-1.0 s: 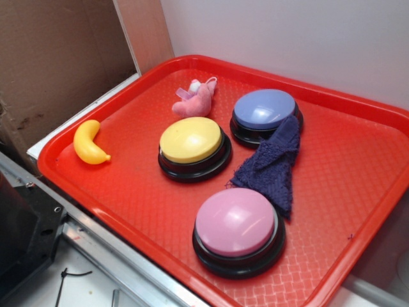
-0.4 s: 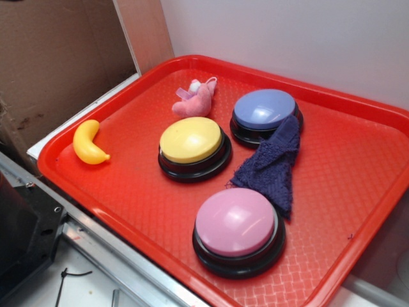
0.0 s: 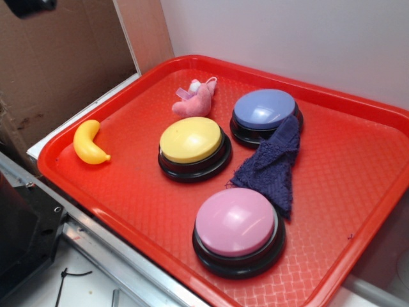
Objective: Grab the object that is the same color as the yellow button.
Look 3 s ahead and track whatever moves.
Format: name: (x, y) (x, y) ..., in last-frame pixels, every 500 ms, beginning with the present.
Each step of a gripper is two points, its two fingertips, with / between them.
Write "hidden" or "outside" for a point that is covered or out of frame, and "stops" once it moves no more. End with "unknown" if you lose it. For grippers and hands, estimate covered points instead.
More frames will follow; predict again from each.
yellow toy banana: (88, 143) (88, 143) (88, 143) (88, 143) (85, 130) (77, 90) (82, 54)
robot's right gripper: outside/(38, 7) (17, 95)/(67, 71) (48, 134)/(92, 113) (69, 147)/(109, 131) (74, 137)/(101, 128) (73, 85)/(101, 85) (75, 20)/(100, 21)

